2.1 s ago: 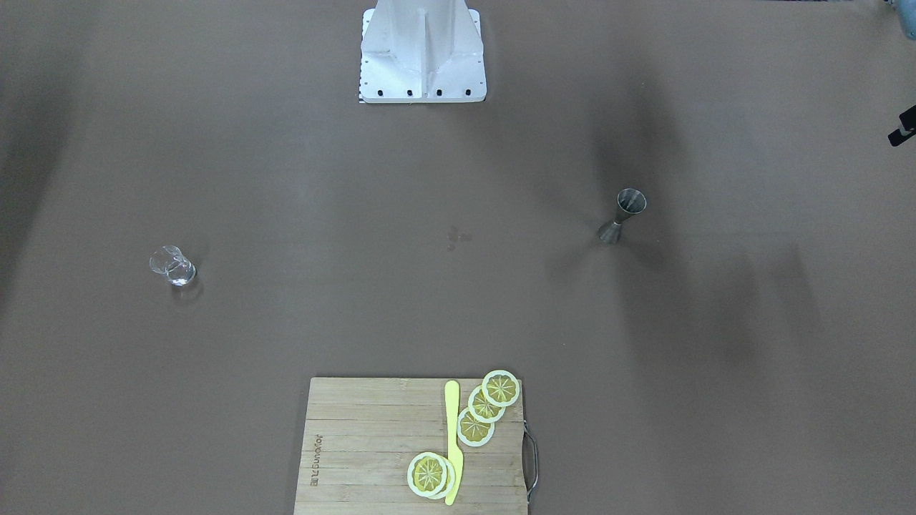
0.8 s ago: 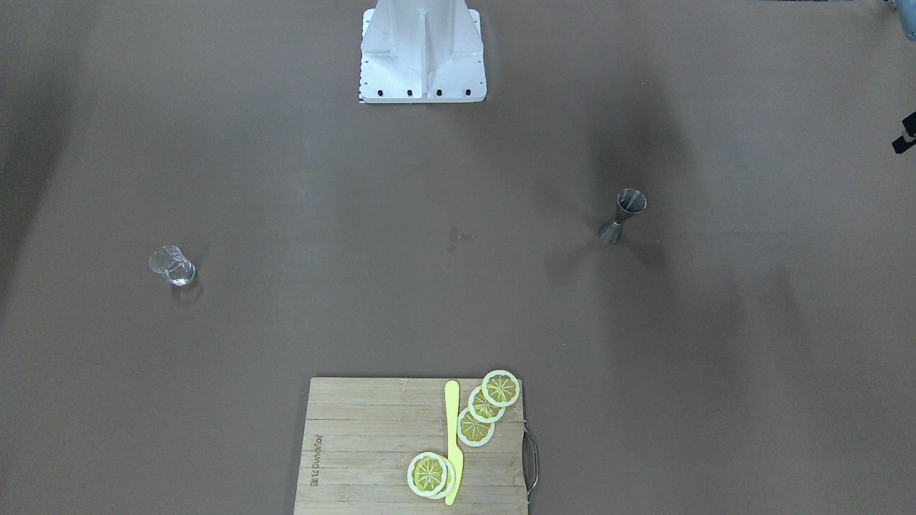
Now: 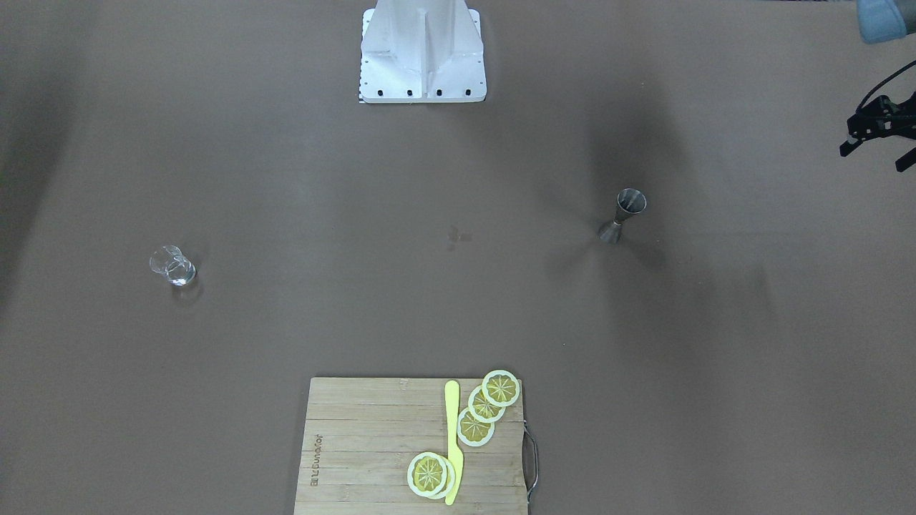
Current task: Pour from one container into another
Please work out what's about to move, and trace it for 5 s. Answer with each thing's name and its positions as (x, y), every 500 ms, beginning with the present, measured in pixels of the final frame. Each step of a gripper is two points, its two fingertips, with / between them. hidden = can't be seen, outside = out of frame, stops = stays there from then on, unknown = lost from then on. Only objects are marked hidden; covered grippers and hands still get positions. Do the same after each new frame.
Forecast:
robot's left gripper: (894, 169)/(843, 155) (832, 172)/(787, 146) (792, 166)/(751, 132) (752, 166)/(712, 136) (718, 165)/(675, 139) (705, 160)/(658, 138) (680, 144)/(634, 127) (665, 140)/(619, 124) (660, 146)/(612, 133) (650, 171)/(601, 160) (646, 204)/(597, 195)
robot's right gripper: outside outside outside outside outside (42, 221)/outside (46, 224)/outside (46, 205)/outside (47, 197)/(7, 246) (51, 215)/(25, 250) (61, 224)/(29, 272)

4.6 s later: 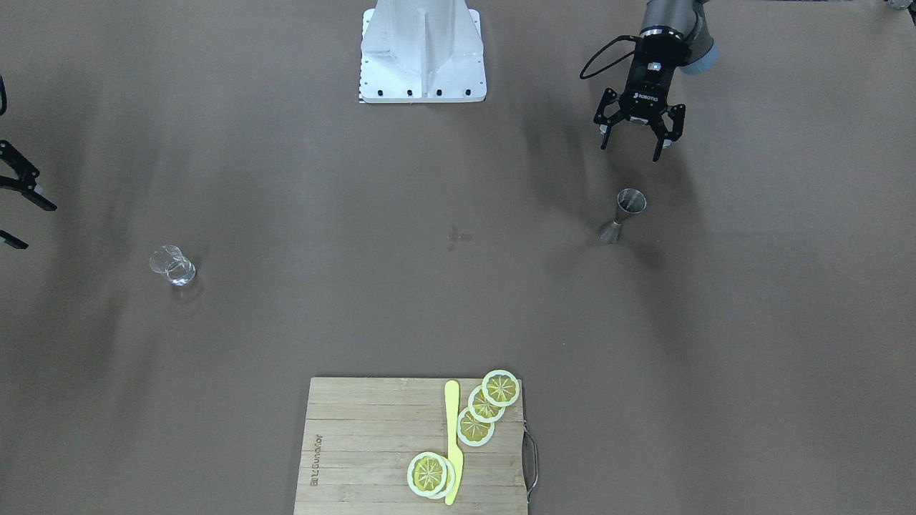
steel double-cone jigger: (623, 216) (623, 216) (623, 216) (623, 216) (622, 216) (614, 216) (606, 216) (598, 216) (571, 232) (545, 248) (518, 264)
robot's left gripper: (647, 179)/(599, 168) (647, 207)/(598, 198) (652, 217)/(603, 209) (649, 232)/(600, 226) (645, 239)/(603, 234) (633, 241)/(620, 240) (637, 236)/(626, 235) (602, 246)/(590, 245) (558, 270)/(546, 267) (548, 290)/(535, 287) (524, 299)/(511, 295)
robot's right gripper: (51, 219)/(23, 256) (65, 222)/(36, 270) (75, 226)/(51, 275) (95, 230)/(73, 279) (127, 237)/(106, 286) (146, 234)/(128, 282) (158, 233)/(142, 280) (167, 233)/(152, 278) (173, 236)/(158, 280) (178, 245)/(163, 290) (180, 250)/(164, 294)

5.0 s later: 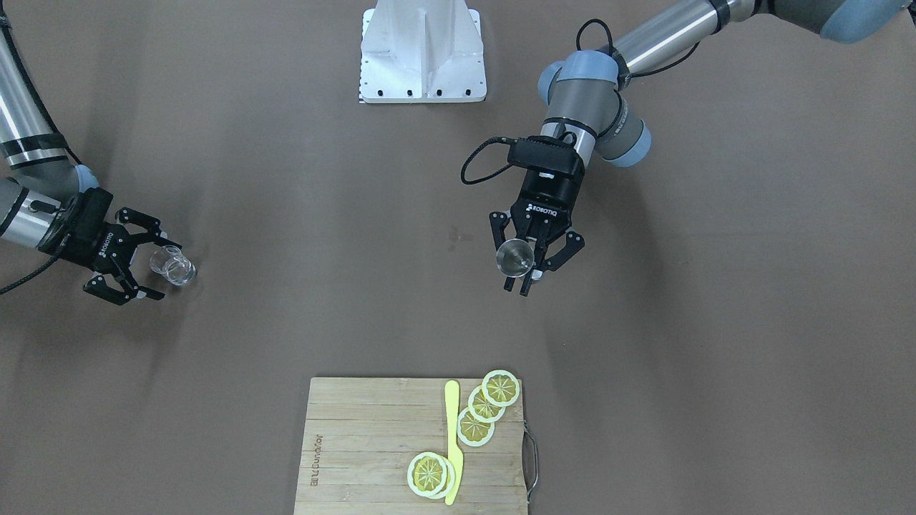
small clear glass cup: (173, 266) (173, 266) (173, 266) (173, 266) (173, 266) (173, 266) (173, 265) (171, 267) (164, 275) stops
steel double-cone jigger: (517, 265) (510, 249) (504, 234) (478, 211) (434, 181) (427, 170) (420, 159) (417, 154) (423, 160) (429, 167) (434, 172)
robot's left gripper: (522, 298)/(510, 294) (503, 279)/(491, 274) (499, 269)/(487, 263) (463, 236)/(452, 230) (419, 210)/(410, 203) (398, 194)/(390, 187) (394, 187)/(386, 179) (403, 181)/(396, 172) (410, 190)/(403, 182) (423, 203)/(415, 195) (422, 202)/(415, 194)
robot's right gripper: (180, 250)/(165, 294) (182, 253)/(166, 296) (182, 254)/(167, 295) (183, 253)/(168, 293) (186, 252)/(173, 291) (188, 253)/(175, 289) (190, 257)/(180, 284) (187, 256)/(180, 280) (162, 255)/(154, 281) (157, 265)/(146, 294) (185, 282)/(173, 315)

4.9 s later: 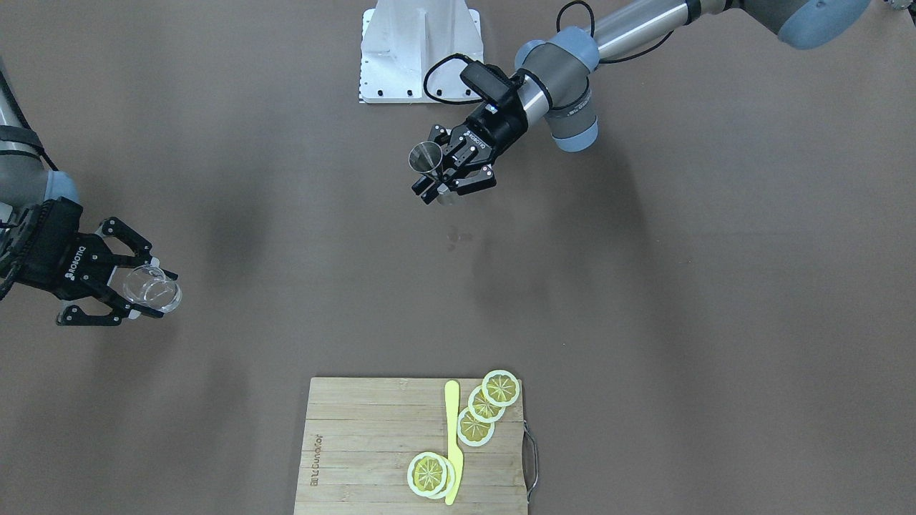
small clear glass cup: (150, 289) (208, 257) (265, 225) (322, 192) (344, 165) (364, 139) (376, 123) (378, 121) (380, 120) (386, 122) (389, 125)
robot's right gripper: (175, 281)/(163, 313) (210, 275)/(198, 308) (257, 256)/(245, 286) (328, 196)/(322, 226) (355, 143)/(350, 172) (368, 130)/(364, 159) (375, 127)/(370, 155) stops

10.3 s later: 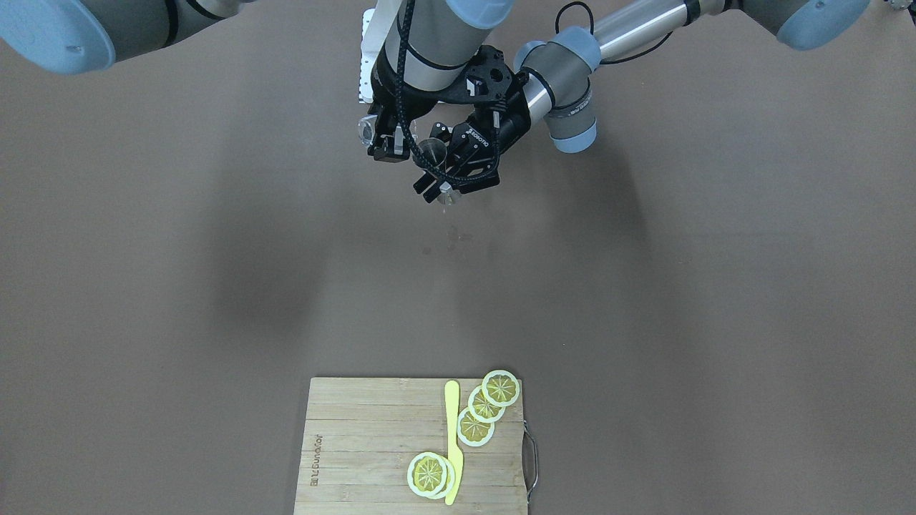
small clear glass cup: (389, 133) (391, 135) (390, 136) (382, 137) (374, 137) (321, 142) (264, 150) (234, 167) (209, 187) (190, 211) (172, 234)
steel double-cone jigger: (438, 170) (438, 170) (438, 170) (439, 170) (439, 170) (440, 170) (446, 173) (484, 195) (532, 209) (592, 217) (653, 224)
robot's left gripper: (425, 201)/(417, 193) (426, 201)/(418, 193) (426, 201)/(418, 193) (426, 201)/(418, 194) (426, 201)/(418, 194) (426, 201)/(418, 193) (430, 204)/(421, 197) (468, 226)/(460, 218) (528, 246)/(519, 240) (591, 256)/(580, 250) (640, 262)/(629, 256)
robot's right gripper: (376, 123)/(376, 156) (377, 125)/(378, 158) (377, 127)/(379, 160) (371, 135)/(373, 168) (354, 142)/(355, 173) (300, 146)/(299, 176) (263, 161)/(260, 191) (241, 180)/(234, 208) (220, 193)/(209, 219) (206, 217)/(193, 243) (192, 238)/(177, 264)

